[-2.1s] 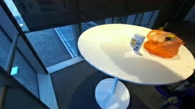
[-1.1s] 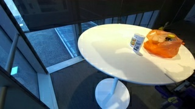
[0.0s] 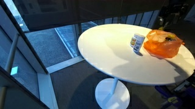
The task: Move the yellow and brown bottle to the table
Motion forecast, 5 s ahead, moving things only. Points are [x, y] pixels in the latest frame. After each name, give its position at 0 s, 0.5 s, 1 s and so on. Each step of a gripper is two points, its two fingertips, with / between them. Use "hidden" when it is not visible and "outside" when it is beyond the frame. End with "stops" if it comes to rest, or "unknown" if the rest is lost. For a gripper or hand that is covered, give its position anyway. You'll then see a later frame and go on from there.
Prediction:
black robot gripper: [161, 25]/[175, 26] [164, 30]/[178, 29] [165, 30]/[179, 30] [166, 33]/[180, 32] [166, 38]/[180, 37] [165, 38]/[178, 37] [164, 39]/[176, 38] [163, 39]/[175, 39] [164, 40]/[175, 39] [164, 40]/[175, 39] [163, 38]/[174, 37]

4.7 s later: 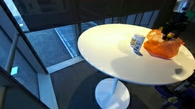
yellow and brown bottle: [167, 41] [166, 41] [166, 41] [166, 40] [168, 38] [165, 32] [166, 24] [169, 21] [171, 23] [167, 29] [158, 31]
black robot gripper: [164, 39]/[175, 38] [163, 38]/[174, 37] [164, 38]/[172, 36] [165, 38]/[171, 35] [167, 36]/[174, 32] [165, 28]/[171, 26] [166, 19]/[173, 18] [169, 16]/[176, 15] [170, 18]/[177, 18] [166, 24]/[174, 23] [158, 26]/[165, 26]

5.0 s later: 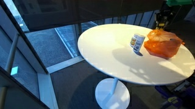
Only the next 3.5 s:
yellow and brown bottle: [158, 31] [154, 32] [153, 33] stops
black robot gripper: [158, 26]/[165, 26] [153, 27]/[161, 28] [152, 28]/[160, 28] [151, 29]/[162, 29] [149, 26]/[164, 27] [152, 16]/[167, 15] outside outside

